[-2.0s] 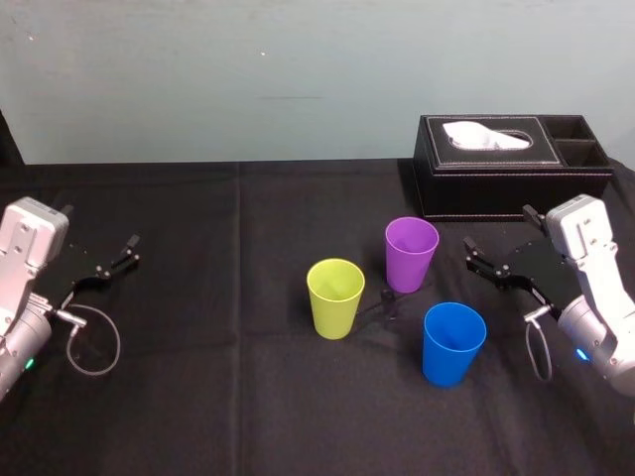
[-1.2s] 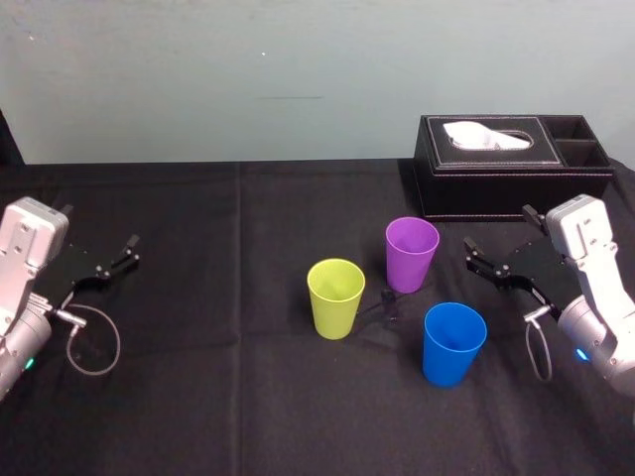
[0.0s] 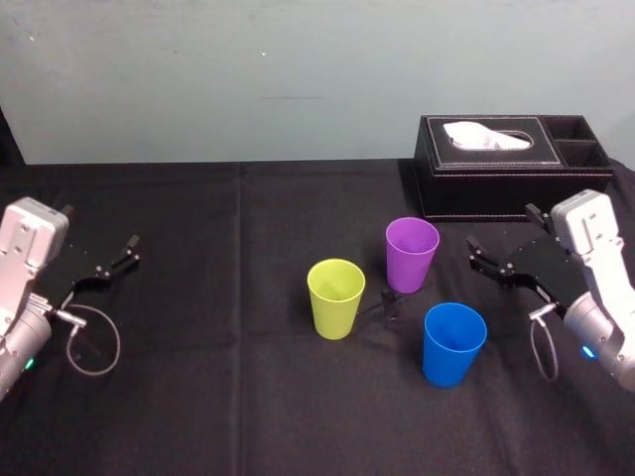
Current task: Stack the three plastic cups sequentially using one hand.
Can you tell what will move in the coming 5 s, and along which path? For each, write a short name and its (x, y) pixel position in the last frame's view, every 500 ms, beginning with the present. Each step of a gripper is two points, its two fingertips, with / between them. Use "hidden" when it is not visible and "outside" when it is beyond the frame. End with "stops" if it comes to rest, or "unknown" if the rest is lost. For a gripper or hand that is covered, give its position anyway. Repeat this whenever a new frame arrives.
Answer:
robot's right gripper: (469, 234)/(523, 206) (494, 227)/(550, 195) (501, 251)/(550, 210) (506, 307)/(544, 255) (492, 359)/(524, 306) (472, 384)/(501, 331) (462, 383)/(492, 333) (457, 378)/(487, 331) (450, 369)/(480, 324) (441, 361)/(472, 317) (432, 354)/(463, 312)

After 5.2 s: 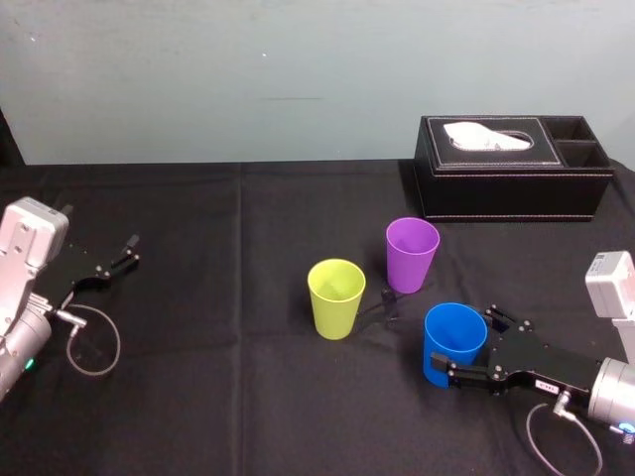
blue plastic cup: (452, 343) (453, 343) (454, 340) (455, 339) (456, 333) (466, 276) (452, 248) (437, 219) (430, 208) (427, 207) (425, 207)
robot's right gripper: (428, 353)/(458, 310) (426, 348)/(457, 306) (429, 342)/(453, 310) (430, 341)/(452, 311) (431, 333)/(455, 303) (439, 276)/(467, 245) (428, 223)/(457, 195) (410, 206)/(439, 181) (401, 201)/(430, 176) stops

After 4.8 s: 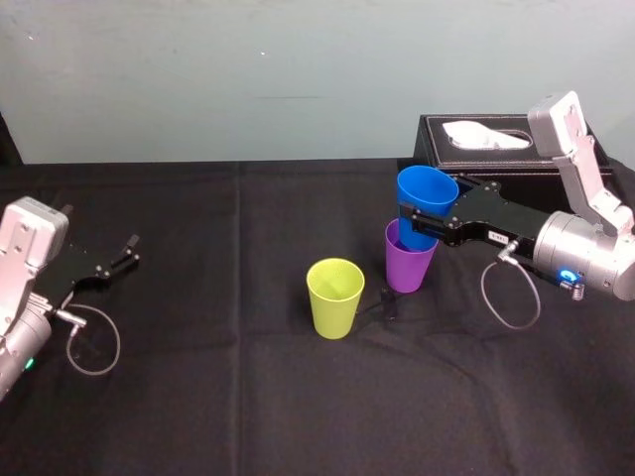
blue plastic cup: (426, 206) (423, 208) (419, 214) (415, 222) (413, 237) (412, 246) stops
robot's right gripper: (399, 202)/(428, 178) (397, 203)/(425, 180) (394, 210)/(422, 187) (391, 216)/(419, 193) (389, 219)/(420, 192) (387, 221)/(425, 189) (387, 221)/(425, 189) (398, 217)/(437, 186) (410, 237)/(449, 203) (391, 294)/(427, 255) (369, 317)/(404, 277)

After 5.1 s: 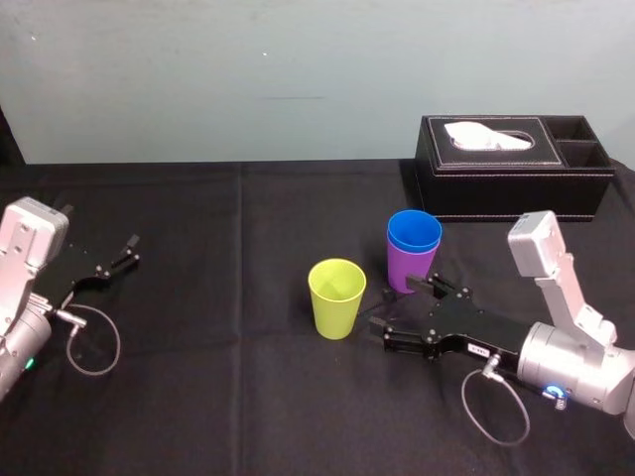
robot's right gripper: (367, 318)/(401, 279) (356, 321)/(390, 282) (343, 323)/(377, 283) (333, 322)/(366, 282) (326, 321)/(359, 281) (321, 319)/(355, 279) (318, 312)/(352, 273) (314, 304)/(348, 266) (309, 302)/(342, 264) (309, 301)/(340, 266) (312, 297)/(337, 269)

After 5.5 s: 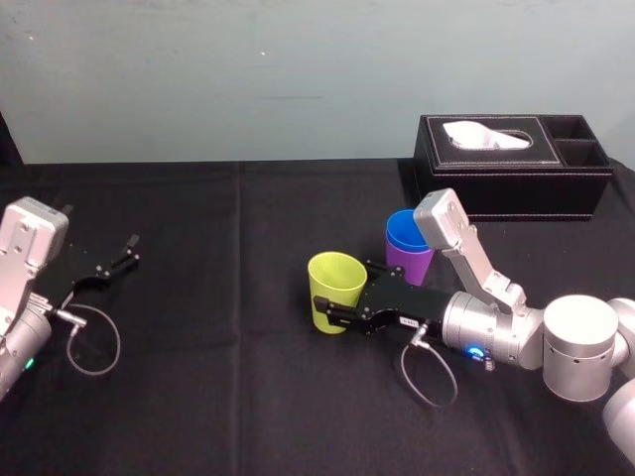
lime green plastic cup: (335, 291) (352, 260) (369, 229) (386, 212) (404, 204) (421, 197) (425, 198) (424, 203) (424, 207) (420, 215) (417, 229)
robot's right gripper: (312, 297)/(337, 269) (314, 272)/(342, 243) (334, 238)/(366, 210) (374, 203)/(408, 178) (396, 193)/(431, 169) (400, 195)/(435, 172) (397, 201)/(432, 178) (397, 205)/(431, 182) (398, 208)/(431, 186) (395, 213)/(428, 191) (390, 217)/(435, 187)

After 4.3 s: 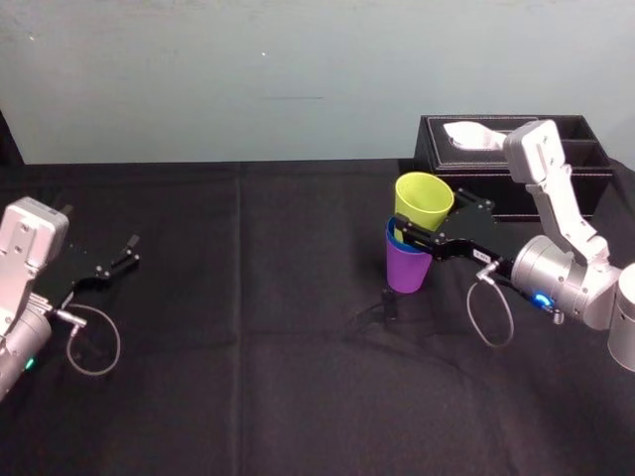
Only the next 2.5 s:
lime green plastic cup: (421, 211) (419, 221) (414, 240) stops
robot's right gripper: (395, 213)/(428, 191) (392, 215)/(431, 189) (390, 217)/(435, 187) (411, 210)/(459, 182) (479, 223)/(530, 204) (488, 250)/(539, 234)

